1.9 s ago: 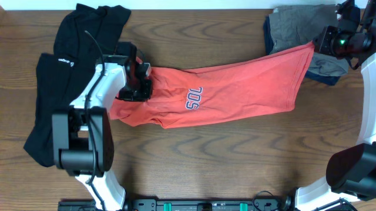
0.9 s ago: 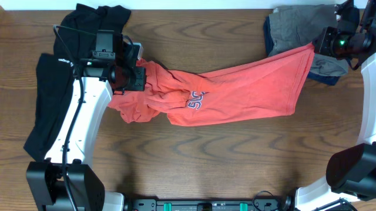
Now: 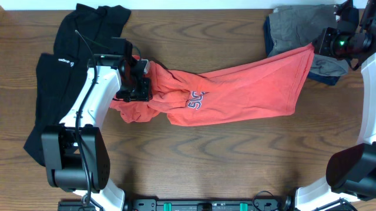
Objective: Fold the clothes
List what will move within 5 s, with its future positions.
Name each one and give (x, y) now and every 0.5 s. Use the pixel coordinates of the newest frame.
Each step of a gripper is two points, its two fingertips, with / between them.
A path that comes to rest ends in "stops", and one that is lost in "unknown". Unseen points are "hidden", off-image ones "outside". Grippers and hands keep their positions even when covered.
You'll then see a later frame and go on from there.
red t-shirt: (216, 93) (216, 93) (216, 93) (216, 93) (216, 93) (218, 78) (211, 78) (210, 86) (213, 90) stops
robot's left gripper: (142, 96)/(152, 97) (148, 95)/(156, 96) (150, 94)/(156, 95) (149, 98)/(154, 98) (151, 99)/(152, 99) (139, 54)/(140, 54) (122, 49)/(123, 49) (132, 66)/(133, 66) (141, 82)/(146, 82) (143, 101)/(158, 101) (152, 99)/(158, 99)
robot's right gripper: (313, 41)/(313, 41) (313, 41)/(313, 41) (313, 41)/(313, 41) (313, 41)/(313, 41) (313, 41)/(313, 41) (313, 41)/(313, 41) (321, 37)/(321, 37) stops

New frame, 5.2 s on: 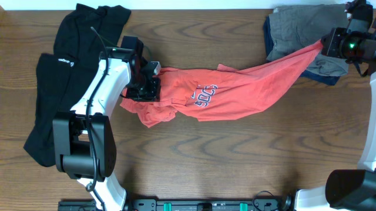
red t-shirt: (213, 90) (213, 90) (199, 87) (194, 97) (207, 104) (199, 57) (194, 16) (182, 32) (181, 47) (177, 68) (177, 84)
robot's left gripper: (155, 99)/(159, 99) (157, 84)/(158, 84) (114, 31)/(115, 31) (43, 76)/(44, 76) (53, 32)/(55, 32) outside outside (65, 13)/(66, 13) (64, 57)/(65, 57) (60, 73)/(61, 72) (57, 89)/(58, 88)
robot's right gripper: (322, 38)/(322, 38) (322, 39)/(322, 39) (336, 35)/(336, 35) outside (373, 24)/(373, 24) outside outside outside (299, 12)/(299, 12) (299, 27)/(299, 27) (306, 52)/(306, 52)

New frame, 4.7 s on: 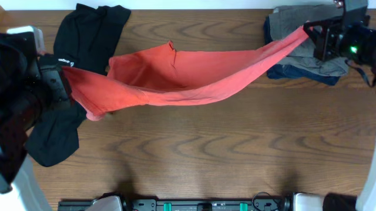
red t-shirt: (175, 76) (179, 89) (185, 98) (187, 102) stops
robot's left gripper: (58, 72)/(59, 72) (61, 92)/(62, 92) (85, 115)/(86, 115) (95, 105)/(96, 105) (98, 94)/(98, 93) (97, 89)/(98, 89) (101, 94)/(102, 94) (86, 92)/(112, 84) (101, 42)/(129, 40) (115, 55)/(140, 56) (124, 58)/(144, 63)
robot's right gripper: (304, 26)/(304, 26) (304, 69)/(304, 69) (295, 97)/(295, 97) (289, 93)/(289, 93) (290, 88)/(290, 88) (285, 91)/(285, 91) (280, 96)/(280, 96) (275, 81)/(293, 83) (268, 54)/(287, 53) (265, 58)/(284, 56) (265, 58)/(283, 56)

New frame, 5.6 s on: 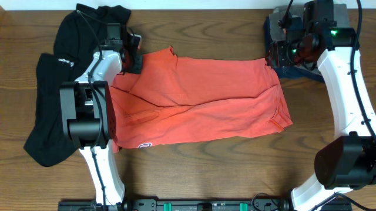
red t-shirt: (188, 101) (188, 101) (192, 106) (195, 108) (196, 108) (196, 108) (196, 108) (196, 108) (189, 99) (188, 98) (192, 103)
robot's left gripper: (131, 64)/(138, 65) (134, 65)/(134, 65) (129, 84)/(130, 84) (136, 111)/(146, 111) (135, 77)/(148, 77) (142, 72)/(162, 73) (149, 76)/(165, 77) (157, 75)/(157, 75) (148, 34)/(149, 34) (149, 69)/(149, 69) (143, 108)/(144, 108)

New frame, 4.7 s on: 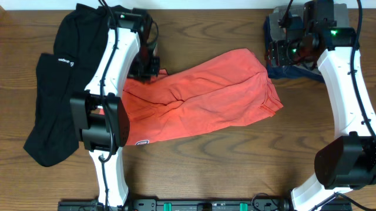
red t-shirt: (191, 102) (193, 104) (192, 104) (191, 104) (191, 104) (191, 104) (191, 104) (189, 103) (182, 100) (176, 97) (172, 95)
robot's left gripper: (147, 83)/(147, 84) (143, 108)/(144, 108) (140, 81)/(159, 85) (152, 86)/(168, 93) (159, 88)/(162, 89) (158, 89)/(162, 91) (157, 92)/(162, 94) (159, 83)/(159, 83) (128, 20)/(129, 20) (121, 12)/(122, 11) (116, 14)/(117, 13)
robot's right gripper: (265, 57)/(284, 55) (264, 57)/(284, 55) (264, 56)/(284, 54) (264, 56)/(284, 54) (264, 56)/(284, 54) (264, 56)/(284, 54) (264, 56)/(284, 54) (264, 56)/(284, 54) (264, 40)/(283, 37) (250, 42)/(266, 39) (239, 50)/(248, 48)

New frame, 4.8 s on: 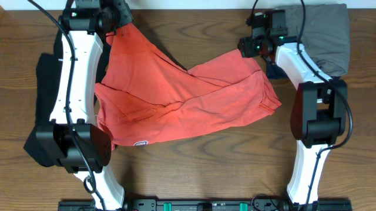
red t-shirt: (173, 96) (172, 95) (171, 92) (170, 93) (170, 94) (169, 94) (169, 94) (169, 94) (171, 88) (173, 69) (175, 84)
robot's left gripper: (121, 13)/(121, 13) (106, 14)/(106, 14) (100, 19)/(101, 19) (101, 25)/(102, 25) (101, 26)/(102, 26) (101, 26)/(102, 26) (101, 26)/(102, 26) (102, 27)/(102, 26) (100, 21)/(101, 21) (101, 19)/(101, 19) (106, 59)/(107, 59)
robot's right gripper: (239, 46)/(252, 43) (237, 54)/(248, 52) (242, 54)/(242, 54) (228, 68)/(228, 68) (207, 90)/(219, 84) (228, 77)/(241, 77) (222, 82)/(232, 82) (222, 73)/(227, 73) (232, 44)/(232, 44) (260, 9)/(260, 9) (265, 34)/(265, 34)

